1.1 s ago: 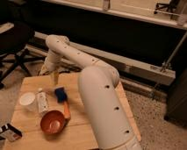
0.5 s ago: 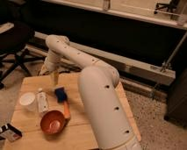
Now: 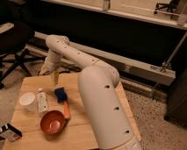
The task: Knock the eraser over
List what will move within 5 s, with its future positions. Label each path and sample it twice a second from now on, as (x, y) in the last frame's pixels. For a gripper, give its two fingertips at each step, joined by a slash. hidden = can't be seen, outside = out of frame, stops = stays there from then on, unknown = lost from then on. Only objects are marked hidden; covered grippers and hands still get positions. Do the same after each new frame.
robot's right gripper: (52, 87)/(39, 76) (52, 87)/(39, 76) (52, 87)/(39, 76) (41, 96)/(22, 86) (17, 113)/outside outside outside outside outside outside outside

